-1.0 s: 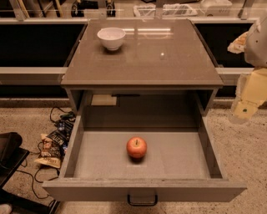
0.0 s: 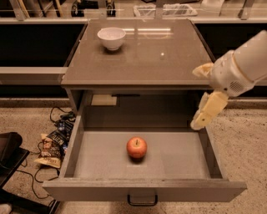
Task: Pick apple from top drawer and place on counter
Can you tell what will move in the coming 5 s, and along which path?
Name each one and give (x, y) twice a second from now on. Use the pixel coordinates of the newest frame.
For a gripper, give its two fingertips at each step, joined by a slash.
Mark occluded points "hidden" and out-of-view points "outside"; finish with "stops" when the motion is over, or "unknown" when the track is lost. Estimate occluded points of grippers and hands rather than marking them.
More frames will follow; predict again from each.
red apple: (136, 148) (136, 148) (136, 148) (136, 148) (136, 147) (136, 147) (136, 145) (136, 140) (139, 132) (150, 99) (155, 74)
robot gripper: (194, 127)/(194, 72) (178, 134)/(180, 84) (171, 143)/(176, 96) (160, 149)/(165, 103) (147, 153)/(153, 113) (134, 156)/(140, 125) (129, 156)/(134, 131) (129, 152)/(133, 130) (133, 145)/(135, 124) (142, 111)/(144, 91) (146, 83)/(149, 66)

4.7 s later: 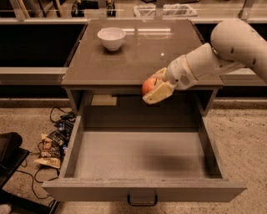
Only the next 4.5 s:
red apple: (153, 88) (155, 67) (159, 53) (155, 59) (154, 61) stops
robot gripper: (145, 99)/(148, 80) (146, 74)/(150, 59) (149, 57)/(153, 45) (145, 63)/(149, 51) (144, 66)/(148, 53) (144, 66)/(148, 53) (142, 69)/(149, 53) (141, 71)/(151, 50) (146, 59)/(156, 39) (151, 49)/(161, 29)

